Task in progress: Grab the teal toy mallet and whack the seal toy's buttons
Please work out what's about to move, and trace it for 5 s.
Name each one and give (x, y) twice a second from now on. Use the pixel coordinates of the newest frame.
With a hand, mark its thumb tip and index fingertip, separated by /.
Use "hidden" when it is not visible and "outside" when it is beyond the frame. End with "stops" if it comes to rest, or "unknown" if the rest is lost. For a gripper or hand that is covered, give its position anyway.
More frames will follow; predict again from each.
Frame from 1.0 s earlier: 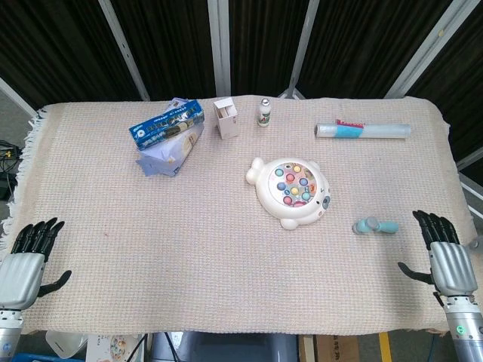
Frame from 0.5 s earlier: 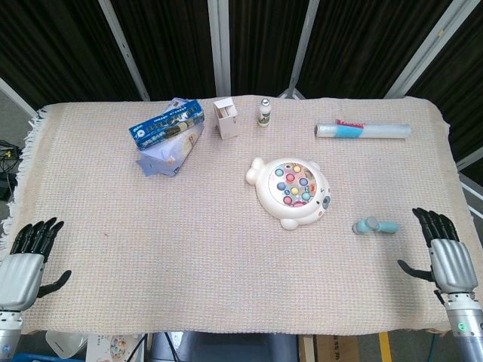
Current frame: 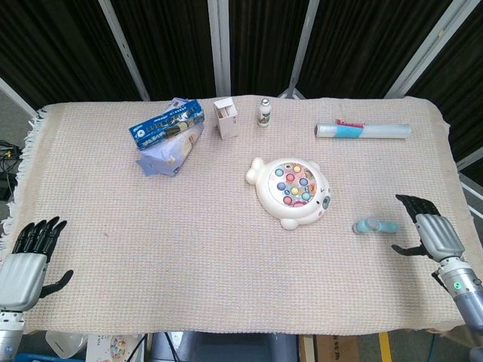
teal toy mallet: (375, 225) (375, 225) (375, 225) (375, 225) (375, 225) (374, 227) (374, 223) (368, 215) (338, 194) (322, 191) (318, 190)
right robot hand: (392, 246)/(396, 195) (379, 244)/(380, 198) (373, 236)/(369, 209) (370, 234)/(364, 216) (371, 233)/(366, 218) (371, 232)/(369, 219) (372, 229)/(372, 215) (367, 219)/(367, 204) (339, 198)/(336, 183) (324, 194)/(320, 179) (319, 193)/(314, 179)

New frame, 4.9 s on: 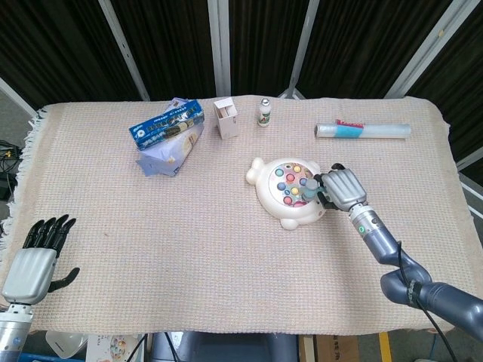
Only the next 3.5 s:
teal toy mallet: (318, 190) (317, 189) (318, 190) (332, 195) (350, 202) (360, 207) (364, 211) (366, 215)
right robot hand: (319, 193)/(314, 179) (319, 192)/(313, 178) (319, 193)/(314, 179) (332, 198)/(328, 184) (349, 206)/(347, 191) (357, 212)/(357, 197) (360, 217)/(359, 202) (360, 220)/(358, 205)

